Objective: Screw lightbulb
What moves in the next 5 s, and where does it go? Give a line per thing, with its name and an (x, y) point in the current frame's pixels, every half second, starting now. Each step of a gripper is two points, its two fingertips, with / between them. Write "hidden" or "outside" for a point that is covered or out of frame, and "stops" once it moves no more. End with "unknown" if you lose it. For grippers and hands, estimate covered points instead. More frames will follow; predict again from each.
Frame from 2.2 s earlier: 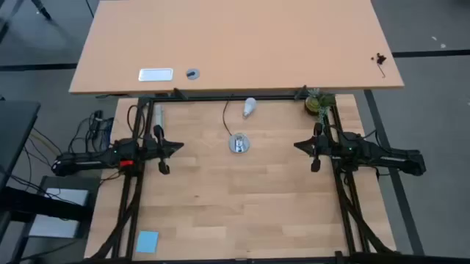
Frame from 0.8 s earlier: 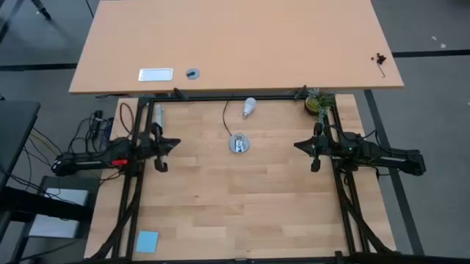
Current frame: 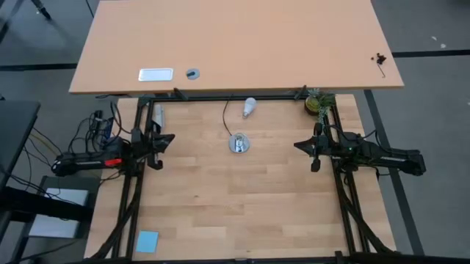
white light bulb: (250, 107) (250, 107) (250, 107) (250, 107) (250, 107) (250, 107) (250, 107) (250, 107) (250, 107) (253, 113) (258, 123)
robot's left gripper: (174, 136)/(174, 137) (181, 141)/(181, 142) (195, 134)/(196, 136) (221, 126)/(224, 130) (242, 121)/(246, 125) (246, 111)/(254, 116) (242, 109)/(249, 115) (244, 93)/(244, 94) (241, 89)/(241, 89) (245, 96)/(245, 96) (258, 106)/(258, 106)

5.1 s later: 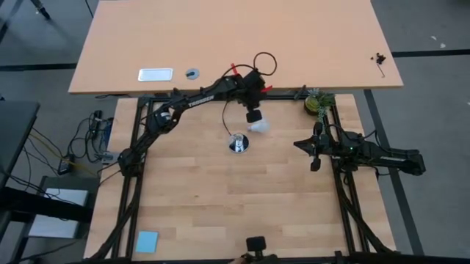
white light bulb: (259, 126) (254, 144) (255, 144) (255, 144) (260, 143) (264, 146) (269, 147) (271, 143) (272, 140) stops
robot's left gripper: (257, 104)/(257, 104) (262, 107)/(262, 107) (274, 137)/(274, 137) (274, 148)/(274, 148) (258, 132)/(258, 132) (262, 149)/(262, 149) (260, 151)/(260, 151) (267, 146)/(267, 146) (260, 133)/(260, 133) (250, 125)/(250, 125) (249, 126)/(249, 127)
robot's right gripper: (294, 144)/(294, 143) (294, 144)/(294, 143) (294, 144)/(294, 143) (295, 141)/(295, 140) (299, 137)/(299, 136) (299, 137)/(299, 136) (292, 147)/(292, 146) (282, 148)/(284, 140) (277, 144)/(285, 134) (272, 140)/(279, 129) (266, 145)/(273, 136)

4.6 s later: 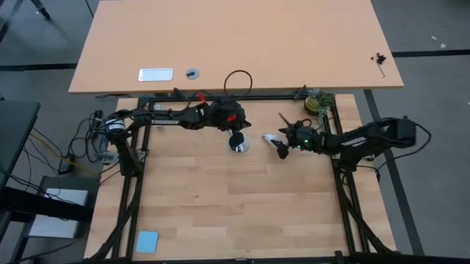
white light bulb: (273, 140) (269, 139) (267, 142) (254, 149) (252, 151) (249, 153) (249, 153) (250, 154) (255, 148) (253, 142) (250, 130)
robot's left gripper: (250, 124)/(250, 124) (249, 127)/(249, 127) (240, 127)/(240, 128) (237, 144)/(236, 151) (237, 145)/(236, 154) (239, 150)/(237, 157) (241, 150)/(239, 158) (242, 152)/(241, 157) (246, 148)/(245, 153) (249, 140)/(249, 145) (245, 130)/(245, 135)
robot's right gripper: (270, 140)/(278, 130) (266, 145)/(272, 136) (261, 148)/(265, 139) (251, 157)/(254, 145) (246, 160)/(247, 148) (247, 161)/(248, 149) (247, 162)/(249, 149) (247, 162)/(248, 148) (249, 156)/(250, 140) (255, 135)/(260, 119) (257, 129)/(262, 116)

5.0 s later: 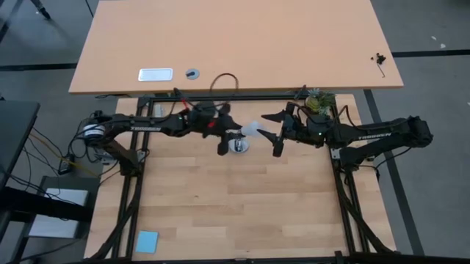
white light bulb: (250, 130) (237, 120) (228, 114) (227, 115) (227, 117) (228, 118) (231, 117) (234, 116) (238, 115) (246, 124) (242, 127)
robot's left gripper: (245, 130)/(245, 135) (230, 119)/(229, 124) (227, 118)/(227, 123) (229, 123)/(229, 128) (230, 125)/(229, 130) (231, 124)/(230, 129) (235, 126)/(234, 131) (235, 126)/(234, 131) (234, 128)/(234, 135) (232, 131)/(232, 132) (229, 132)/(229, 132)
robot's right gripper: (257, 129)/(262, 116) (259, 126)/(260, 121) (243, 127)/(244, 121) (233, 123)/(234, 116) (238, 123)/(239, 114) (231, 130)/(232, 114) (221, 130)/(223, 114) (222, 127)/(224, 114) (227, 122)/(229, 108) (236, 132)/(238, 120) (231, 134)/(234, 122)

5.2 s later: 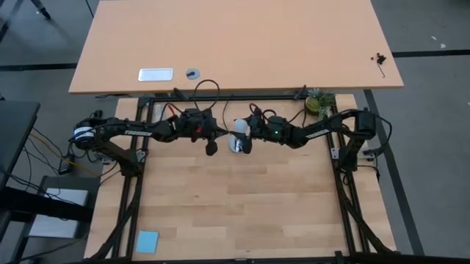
robot's left gripper: (228, 132)/(228, 132) (228, 130)/(228, 130) (228, 129)/(228, 130) (231, 126)/(231, 126) (232, 125)/(232, 125) (229, 122)/(229, 122) (234, 123)/(234, 123) (235, 122)/(235, 122) (240, 118)/(240, 118) (241, 125)/(241, 125) (241, 126)/(241, 127)

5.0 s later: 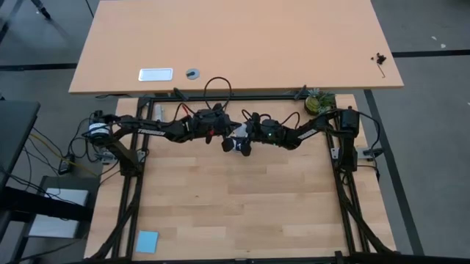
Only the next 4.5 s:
white light bulb: (240, 131) (240, 131) (244, 134) (238, 146) (219, 173) (232, 187) (246, 179) (254, 163) (255, 163) (257, 167)
round silver lamp socket: (240, 142) (240, 142) (248, 143) (253, 143) stops
robot's left gripper: (241, 126)/(241, 127) (241, 127)/(241, 128) (241, 128)/(241, 128) (240, 129)/(240, 129) (229, 136)/(229, 136) (225, 155)/(225, 155) (222, 159)/(222, 159) stops
robot's right gripper: (230, 136)/(234, 125) (231, 137)/(236, 124) (237, 138)/(241, 125) (238, 138)/(242, 125) (238, 154)/(240, 143) (242, 179)/(239, 166) (247, 181)/(249, 171) (254, 168)/(255, 154) (254, 170)/(255, 156) (259, 173)/(260, 159)

